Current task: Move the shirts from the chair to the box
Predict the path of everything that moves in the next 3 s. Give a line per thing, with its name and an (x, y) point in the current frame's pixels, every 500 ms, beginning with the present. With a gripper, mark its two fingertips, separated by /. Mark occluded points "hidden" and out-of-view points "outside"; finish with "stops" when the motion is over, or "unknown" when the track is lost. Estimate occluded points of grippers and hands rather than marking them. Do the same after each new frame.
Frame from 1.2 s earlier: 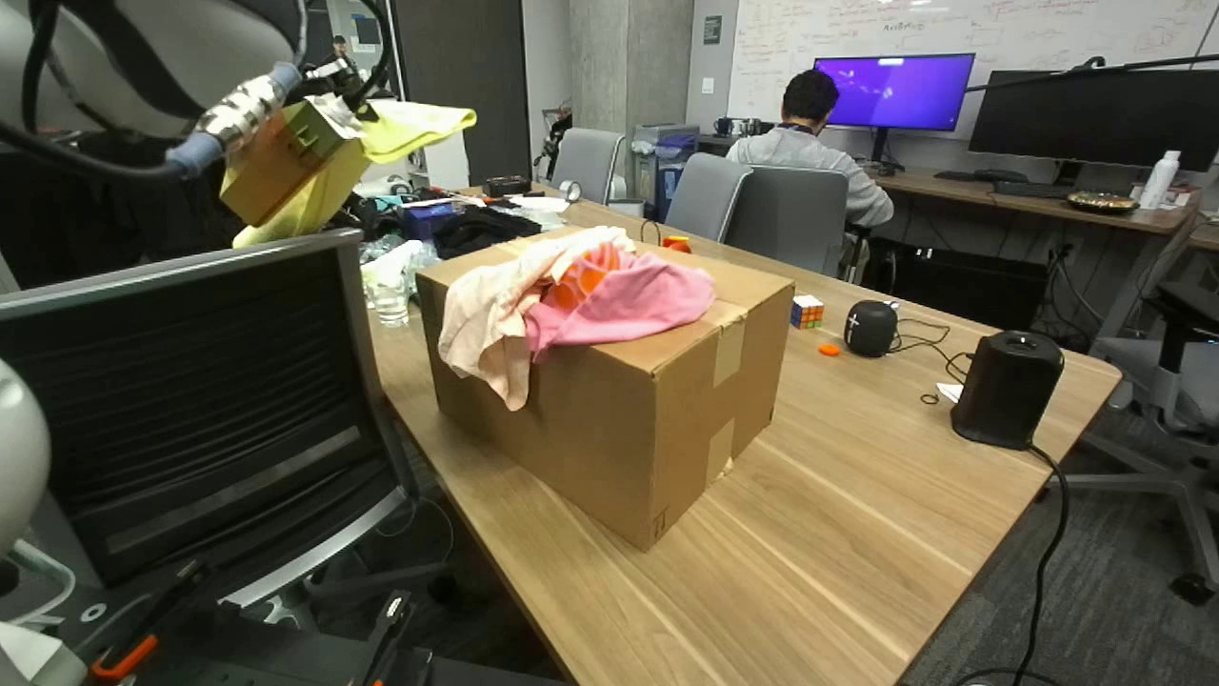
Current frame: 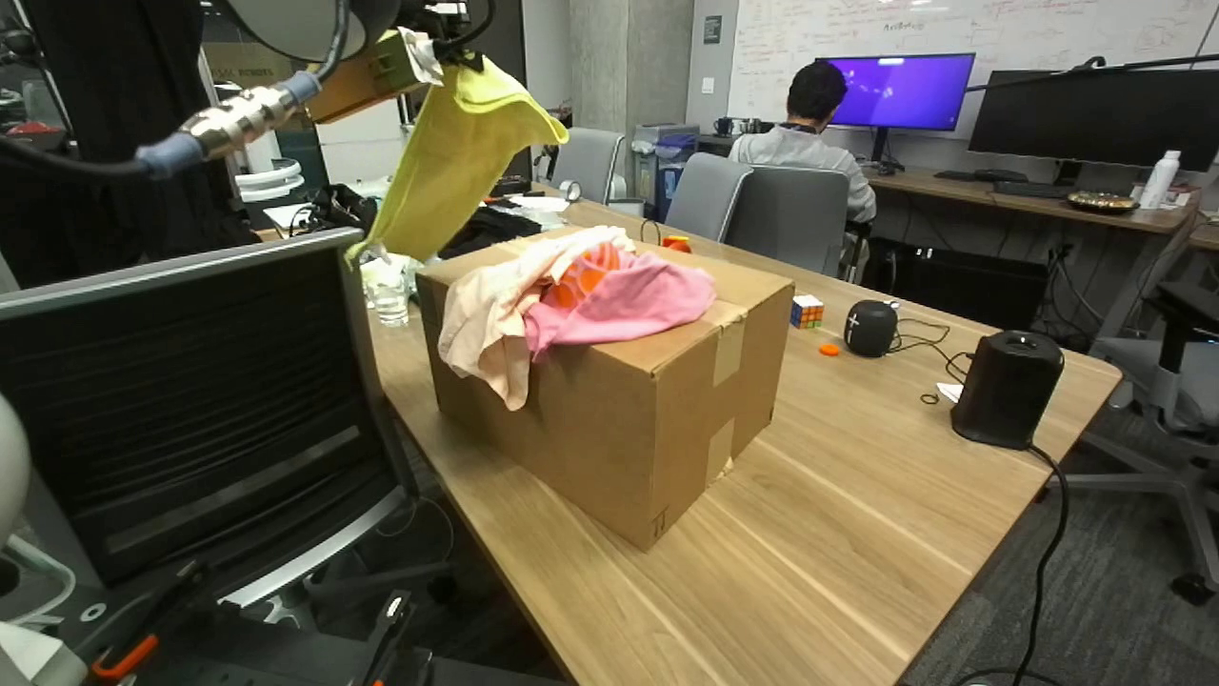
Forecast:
yellow cloth: (453, 151) (528, 136) (570, 129) (572, 161) (579, 234) stops
gripper: (477, 65)/(474, 66) (538, 39)/(536, 40) (579, 25)/(570, 31) (599, 40)/(559, 67) (598, 64)/(543, 97) (542, 130)/(477, 154) (510, 96)/(425, 116)

